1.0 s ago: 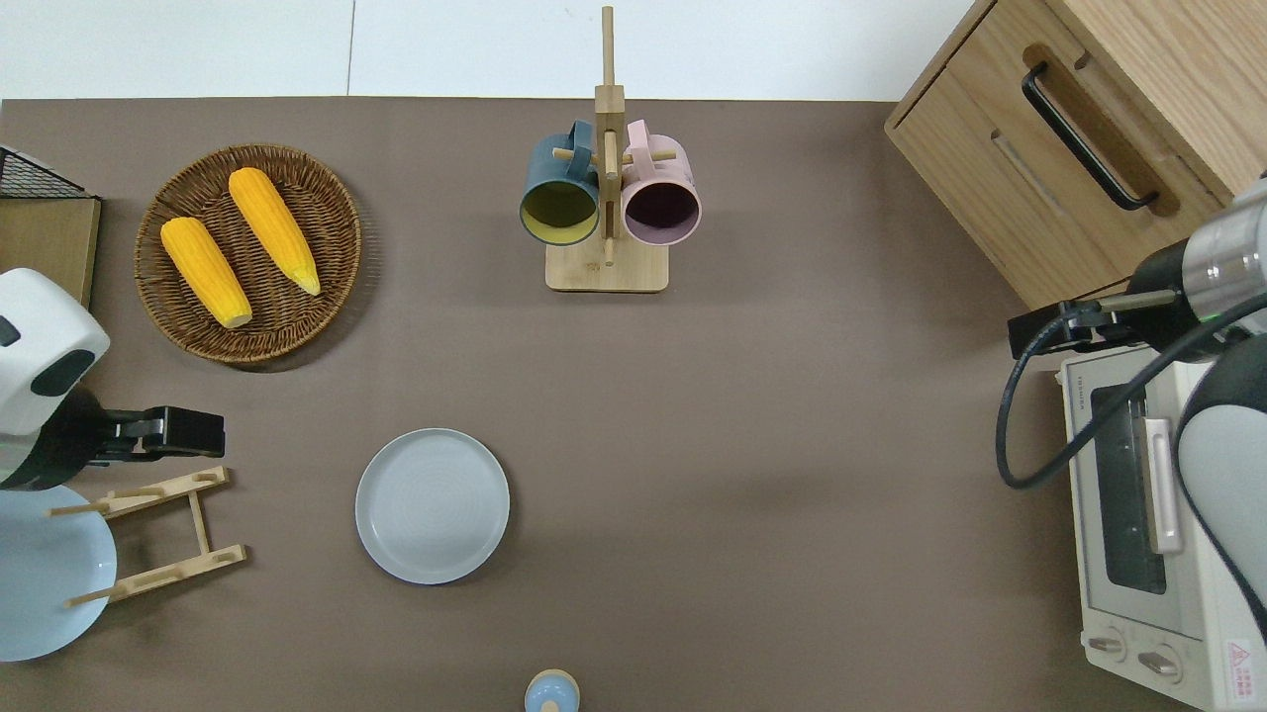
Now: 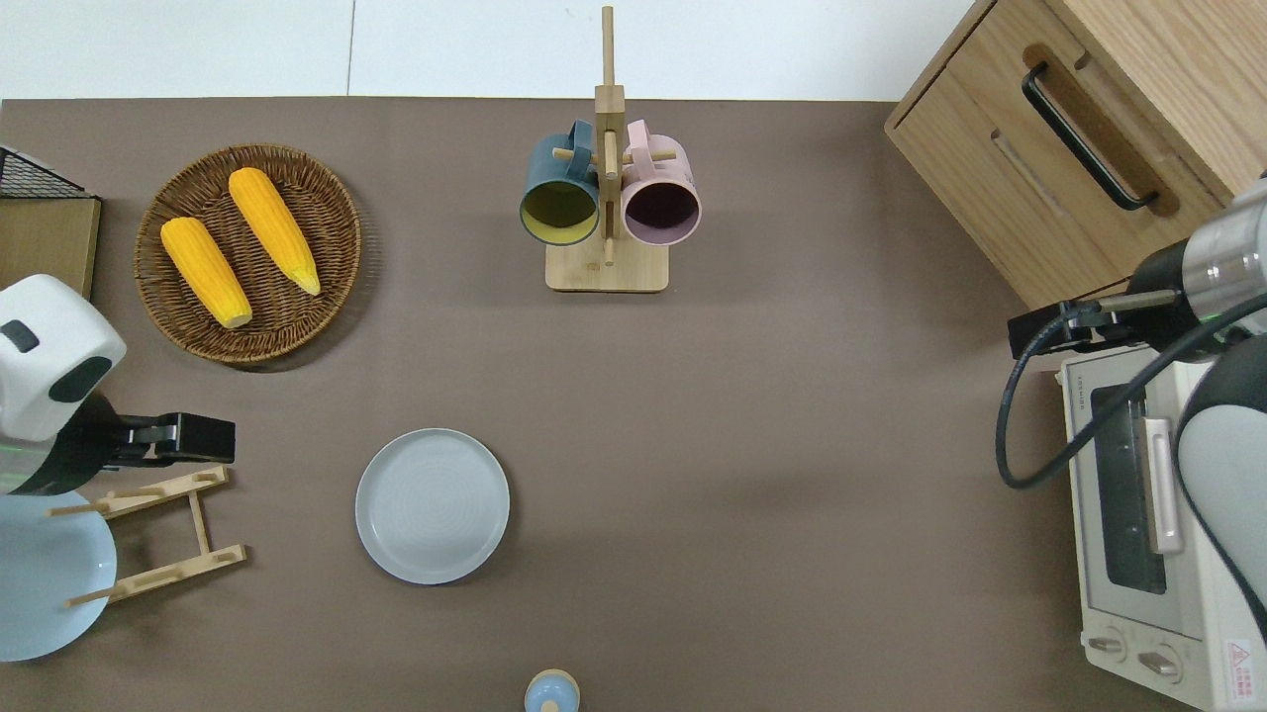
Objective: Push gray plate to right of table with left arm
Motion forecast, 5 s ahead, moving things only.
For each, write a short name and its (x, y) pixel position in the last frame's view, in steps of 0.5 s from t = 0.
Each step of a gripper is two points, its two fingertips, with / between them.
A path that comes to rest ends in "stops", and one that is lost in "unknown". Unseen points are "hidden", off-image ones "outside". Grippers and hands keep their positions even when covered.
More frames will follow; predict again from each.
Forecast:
gray plate: (432, 506) (432, 506) (432, 506) (432, 506) (432, 506) (432, 506) (432, 506) (432, 506) (446, 503) (497, 496) (569, 489)
robot's left gripper: (225, 452)/(118, 460) (265, 470)/(165, 480) (327, 487)/(238, 494) (363, 495)/(283, 502) (380, 507)/(307, 513) (400, 510)/(330, 514) (393, 510)/(341, 512) (367, 507)/(362, 507) (369, 507)/(367, 507) (430, 507)/(429, 507) (507, 507)/(505, 507)

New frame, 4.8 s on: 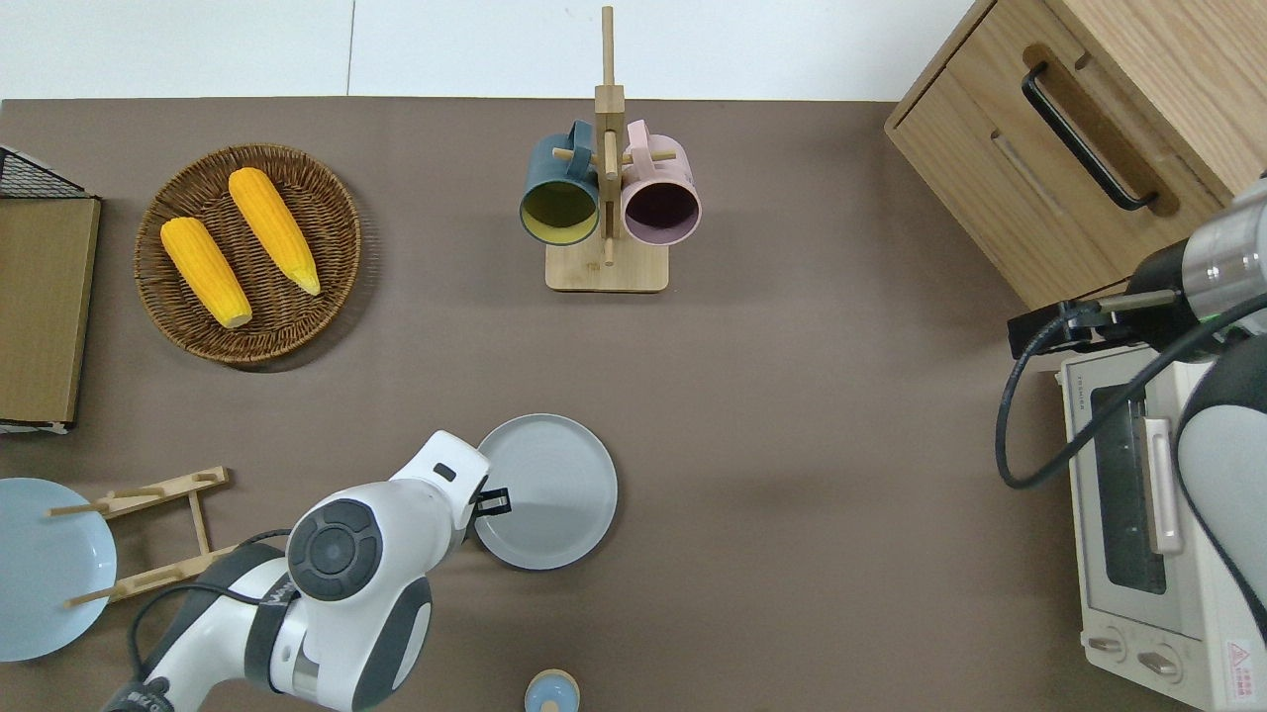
gray plate: (542, 490) (609, 487) (682, 485) (757, 483) (811, 476) (827, 471) stops
robot's left gripper: (474, 506)/(472, 506) (541, 505)/(540, 505) (610, 507)/(609, 508) (691, 512)/(690, 513) (758, 505)/(757, 505) (784, 494)/(751, 510) (794, 488)/(732, 518) (765, 478)/(700, 508) (674, 451)/(600, 477) (539, 443)/(457, 463) (412, 441)/(324, 455)

